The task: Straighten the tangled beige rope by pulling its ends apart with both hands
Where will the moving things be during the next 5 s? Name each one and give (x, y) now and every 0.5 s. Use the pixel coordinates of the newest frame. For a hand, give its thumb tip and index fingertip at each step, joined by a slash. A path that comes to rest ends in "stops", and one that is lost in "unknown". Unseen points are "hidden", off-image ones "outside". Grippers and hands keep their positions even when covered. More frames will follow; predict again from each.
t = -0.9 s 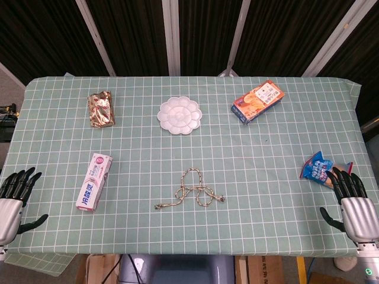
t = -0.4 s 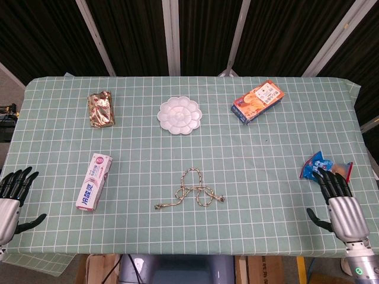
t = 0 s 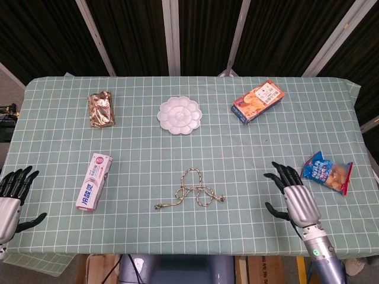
beige braided rope: (192, 189) (192, 189) (192, 189) (192, 189) (193, 189) (194, 189) (197, 189) (200, 189) stops
left robot hand: (46, 214)/(39, 172) (48, 213)/(40, 171) (47, 213)/(39, 170) (47, 212)/(39, 170) (49, 213)/(41, 170) (63, 210)/(63, 174) (113, 202)/(117, 182) (145, 205)/(148, 192) (161, 209)/(163, 197) (168, 209)/(170, 202) (169, 208)/(170, 205)
right robot hand: (266, 203)/(264, 175) (233, 200)/(232, 186) (220, 200)/(219, 190) (216, 201)/(216, 193) (218, 200)/(219, 195) (223, 196)/(224, 193) (229, 193)/(230, 190) (233, 191)/(234, 188) stops

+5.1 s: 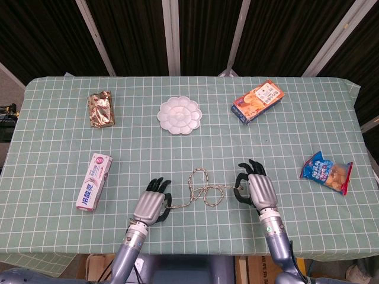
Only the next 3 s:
beige braided rope: (202, 189) (205, 186) (203, 188) (201, 181) (207, 176) (213, 178) (216, 182)
left robot hand: (169, 208)/(169, 205) (156, 199)/(156, 196) (114, 178)/(114, 174) (90, 170)/(90, 166) (90, 174)/(90, 170) (95, 178)/(95, 172) (97, 186)/(98, 165)
right robot hand: (235, 189)/(236, 186) (246, 183)/(248, 180) (282, 172)/(284, 169) (306, 168)/(308, 165) (322, 169)/(324, 167) (323, 173)/(327, 167) (324, 177)/(335, 156)

